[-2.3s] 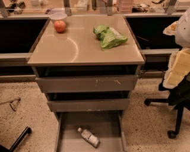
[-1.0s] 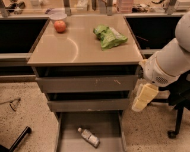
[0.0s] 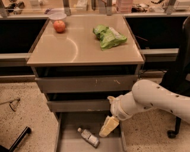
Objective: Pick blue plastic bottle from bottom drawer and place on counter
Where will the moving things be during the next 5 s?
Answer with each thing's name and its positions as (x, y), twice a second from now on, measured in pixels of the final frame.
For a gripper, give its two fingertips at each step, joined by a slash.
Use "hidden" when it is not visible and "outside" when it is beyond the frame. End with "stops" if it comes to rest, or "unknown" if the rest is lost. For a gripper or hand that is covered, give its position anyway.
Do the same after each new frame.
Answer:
gripper: (102, 135)/(108, 98) (100, 136)/(107, 100) (93, 138)/(102, 105) (90, 140)/(99, 109) (87, 142)/(96, 113) (85, 143)/(94, 115) (84, 144)/(95, 118) (83, 146)/(95, 122) (82, 147)/(94, 123) (79, 146)/(92, 123) (77, 145)/(91, 124)

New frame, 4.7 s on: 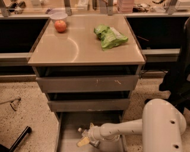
clear plastic bottle with blue label: (89, 137) (89, 137) (89, 137) (89, 137) (89, 137) (89, 137) (89, 137) (87, 138) (88, 137) (87, 128) (87, 120)
gripper: (78, 145)/(91, 123) (78, 145)/(92, 125) (80, 145)/(95, 126) (81, 146)/(95, 127) (82, 147)/(96, 128) (82, 148)/(96, 130) (83, 148)/(96, 131) (85, 143)/(92, 135) (86, 141)/(92, 134) (85, 133)/(92, 125) (85, 126)/(92, 117)

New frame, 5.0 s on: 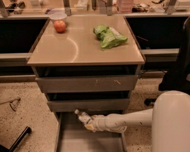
clear plastic bottle with blue label: (87, 120) (87, 119) (86, 120) (86, 123) (88, 124) (83, 112) (69, 93) (65, 89) (64, 83) (61, 64) (58, 54)
gripper: (85, 126)/(92, 117) (85, 125)/(92, 116) (84, 127)/(92, 117) (83, 131)/(92, 120) (85, 132)/(95, 121) (81, 121)/(90, 109) (69, 103)/(78, 89) (66, 100)/(76, 85) (65, 95)/(75, 80) (63, 77)/(73, 60) (61, 66)/(72, 50)

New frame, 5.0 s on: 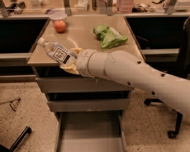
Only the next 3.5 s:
clear plastic bottle with blue label: (58, 54) (60, 41) (62, 37) (63, 39) (63, 42) stops
gripper: (61, 66)/(72, 50) (63, 54)/(73, 38) (65, 50)/(74, 33) (66, 50)/(75, 35) (65, 52)/(73, 38) stops

